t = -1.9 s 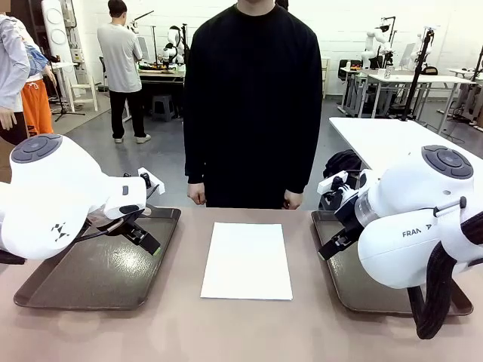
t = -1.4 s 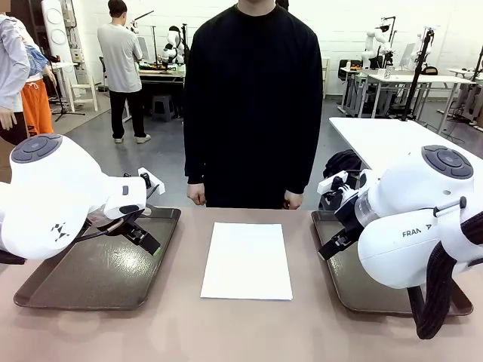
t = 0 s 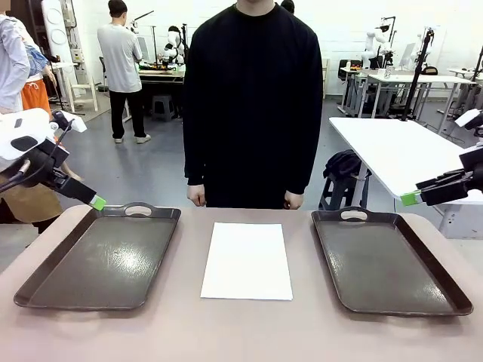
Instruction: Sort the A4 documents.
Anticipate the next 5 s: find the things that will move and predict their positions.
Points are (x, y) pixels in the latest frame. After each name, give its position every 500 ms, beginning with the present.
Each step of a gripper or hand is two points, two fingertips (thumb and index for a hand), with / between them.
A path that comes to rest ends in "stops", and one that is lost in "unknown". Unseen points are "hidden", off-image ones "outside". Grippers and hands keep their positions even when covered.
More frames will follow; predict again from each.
white A4 sheet: (248, 259) (248, 259) (248, 259) (247, 259) (247, 259) (246, 258) (245, 240) (244, 210) (243, 186) (248, 183) (248, 158)
hand on the left: (203, 204)/(198, 205) (203, 204)/(198, 206) (203, 205)/(198, 206) (207, 208)/(201, 209) (214, 212)/(206, 213) (221, 216)/(210, 218) (221, 207)/(210, 209) (216, 188)/(206, 192) (213, 173)/(204, 177) (220, 168)/(211, 173) (216, 162)/(226, 172)
hand on the right: (286, 206)/(291, 209) (286, 206)/(291, 209) (287, 207)/(291, 210) (284, 208)/(289, 213) (280, 209)/(286, 218) (276, 211)/(283, 223) (273, 203)/(281, 214) (271, 189)/(279, 195) (270, 176)/(278, 179) (270, 172)/(281, 176) (281, 161)/(266, 173)
robot's right gripper: (418, 190)/(403, 200) (410, 201)/(396, 209) (406, 206)/(392, 214) stops

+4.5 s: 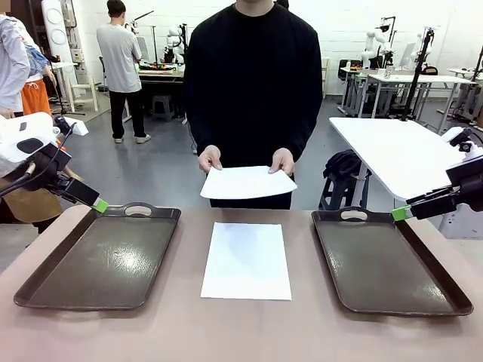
white A4 sheet: (248, 183) (248, 158) (257, 167) (258, 165) (259, 163) (257, 163) (257, 164) (255, 164) (253, 165) stops
hand on the left: (220, 168)/(211, 173) (216, 162)/(226, 172) (143, 198)/(127, 211) (145, 194)/(126, 208) (147, 190)/(125, 205) (149, 189)/(126, 203) (150, 189)/(130, 203) stops
hand on the right: (270, 172)/(281, 176) (281, 161)/(266, 173) (277, 167)/(272, 173) (279, 164)/(278, 171) (281, 161)/(285, 168) (281, 161)/(285, 167) (281, 161)/(288, 165) stops
robot's left gripper: (103, 208)/(79, 199) (103, 208)/(79, 199) (103, 208)/(79, 199) (103, 208)/(79, 199) (103, 208)/(79, 199) (120, 208)/(98, 204) (159, 185)/(142, 194) (178, 162)/(166, 182) (196, 153)/(186, 178) (215, 154)/(206, 182) (225, 154)/(217, 182)

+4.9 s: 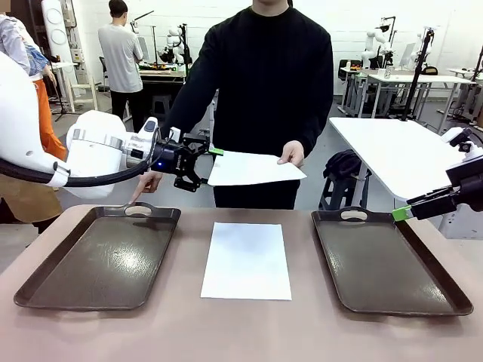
white A4 sheet: (255, 168) (255, 168) (255, 168) (255, 171) (254, 176) (243, 190) (237, 189) (233, 191) (212, 201) (169, 221) (146, 232)
hand on the right: (278, 162)/(291, 166) (278, 163)/(291, 166) (278, 162)/(291, 165) (280, 163)/(291, 166) (282, 164)/(293, 168) (285, 176)/(293, 180) (294, 198)/(298, 200) (296, 203)/(299, 205) stops
robot's left gripper: (223, 155)/(215, 183) (233, 158)/(227, 182) (231, 163)/(228, 174) (232, 168)/(231, 169) (232, 170)/(232, 170) (231, 170)/(231, 170) (231, 170)/(231, 170) (231, 170)/(231, 170) (220, 181)/(220, 181) (163, 198)/(163, 199) (141, 213)/(141, 213)

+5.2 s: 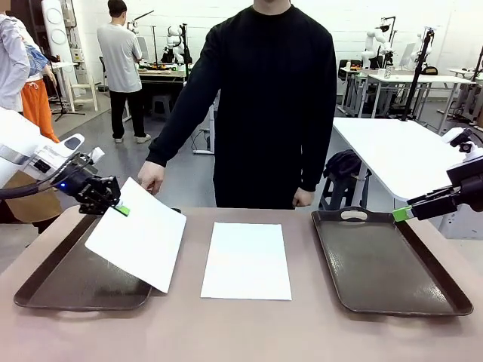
white A4 sheet: (140, 235) (126, 238) (124, 245) (123, 248) stops
hand on the left: (154, 192)/(134, 204) (153, 191)/(134, 204) (154, 191)/(133, 204) (154, 190)/(132, 204) (153, 190)/(132, 204) (155, 188)/(135, 200) (185, 185)/(175, 191) (212, 188)/(210, 189) (212, 198)/(208, 200) stops
robot's left gripper: (129, 214)/(128, 214) (115, 219)/(115, 219) (111, 228)/(110, 228) (109, 233)/(109, 233) (114, 233)/(103, 237) (108, 228)/(81, 234) (105, 221)/(74, 226) (105, 221)/(73, 227) (105, 221)/(73, 227) (105, 221)/(73, 227) (139, 193)/(111, 194)

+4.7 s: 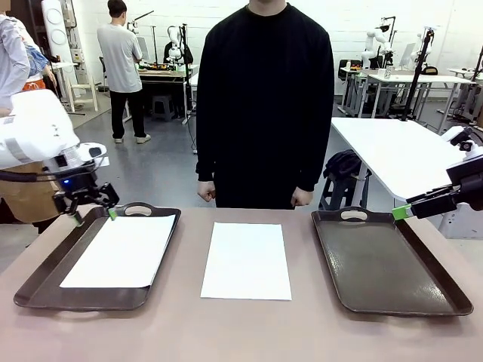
white A4 sheet: (247, 260) (247, 260) (247, 260) (247, 260) (247, 260) (247, 260) (247, 260) (247, 260) (249, 246) (249, 194) (243, 183)
hand on the left: (212, 198)/(208, 201) (212, 199)/(208, 201) (212, 200)/(208, 202) (212, 200)/(208, 203) (214, 190)/(206, 193) (217, 215)/(207, 219) (220, 224)/(210, 229) (220, 222)/(213, 227) (216, 213)/(211, 217) (210, 185)/(205, 188) (213, 173)/(205, 177)
hand on the right: (292, 204)/(297, 206) (291, 205)/(296, 207) (291, 205)/(295, 207) (289, 206)/(294, 208) (289, 188)/(294, 191) (279, 209)/(288, 219) (274, 217)/(285, 230) (274, 216)/(284, 229) (273, 210)/(283, 222) (269, 187)/(280, 194) (271, 178)/(281, 182)
robot's left gripper: (112, 219)/(81, 224) (145, 166)/(119, 165) (125, 161)/(111, 154) (126, 168)/(110, 164) (126, 168)/(111, 165) stops

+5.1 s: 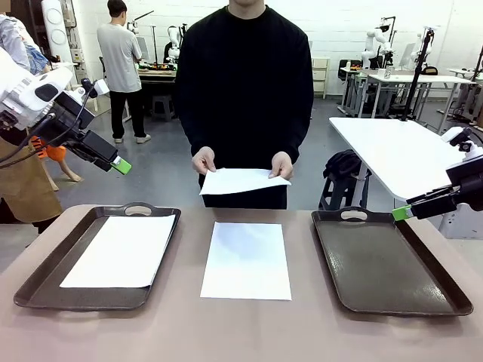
white A4 sheet: (242, 180) (247, 178) (248, 175) (250, 174) (252, 172) (255, 171) (257, 170) (255, 169) (253, 169) stops
hand on the left: (214, 170)/(205, 174) (217, 166)/(210, 170) (218, 163)/(211, 167) (168, 185)/(152, 192) (142, 187)/(123, 201) (147, 186)/(127, 200) (152, 186)/(131, 199) stops
hand on the right: (271, 176)/(281, 179) (275, 172)/(285, 176) (275, 170)/(286, 173) (276, 168)/(287, 172) (277, 167)/(288, 170) (280, 167)/(292, 170) (284, 167)/(296, 169) (282, 166)/(294, 168) (280, 166)/(292, 168) stops
robot's left gripper: (127, 171)/(112, 168) (127, 171)/(112, 168) (127, 171)/(112, 168) (127, 171)/(112, 168) (127, 171)/(112, 168) (127, 171)/(112, 168) (127, 171)/(112, 168) (128, 167)/(111, 168) (164, 173)/(146, 191) (195, 154)/(182, 178) (214, 149)/(205, 176)

